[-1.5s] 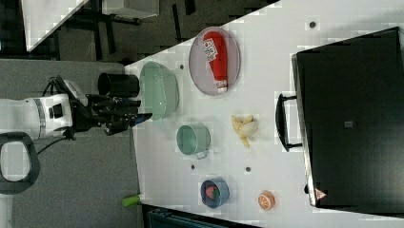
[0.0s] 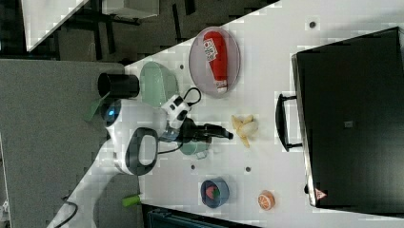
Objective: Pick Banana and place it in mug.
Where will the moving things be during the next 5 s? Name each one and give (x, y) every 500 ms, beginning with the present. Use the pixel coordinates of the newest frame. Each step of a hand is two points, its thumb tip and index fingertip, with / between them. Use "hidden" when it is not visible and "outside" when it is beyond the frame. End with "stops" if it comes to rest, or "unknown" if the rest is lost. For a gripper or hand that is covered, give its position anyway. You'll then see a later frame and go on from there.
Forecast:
peeled yellow toy banana: (245, 128) (245, 131) (246, 134) (241, 130) (218, 125) (165, 126) (147, 135) (145, 138) (153, 139) (170, 139) (186, 138)
black robot hand: (224, 130)/(232, 136) (234, 131)/(241, 137) (245, 131)/(250, 138) (242, 128)/(248, 134) (218, 126)/(226, 130) (165, 129)/(176, 131) (147, 140)/(157, 142) (144, 143)/(154, 145) (146, 142)/(157, 145) (149, 138)/(163, 144) (153, 134)/(168, 142)

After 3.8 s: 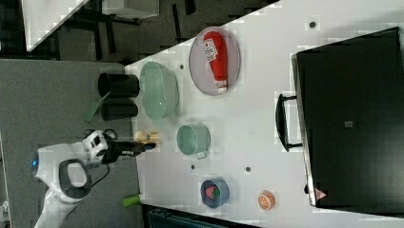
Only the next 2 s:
peeled yellow toy banana: (148, 139) (164, 139) (181, 138) (190, 138) (190, 138)
black robot hand: (145, 144)/(155, 145) (148, 140)/(161, 144) (152, 136)/(167, 143) (142, 128)/(160, 141) (121, 117)/(140, 140)

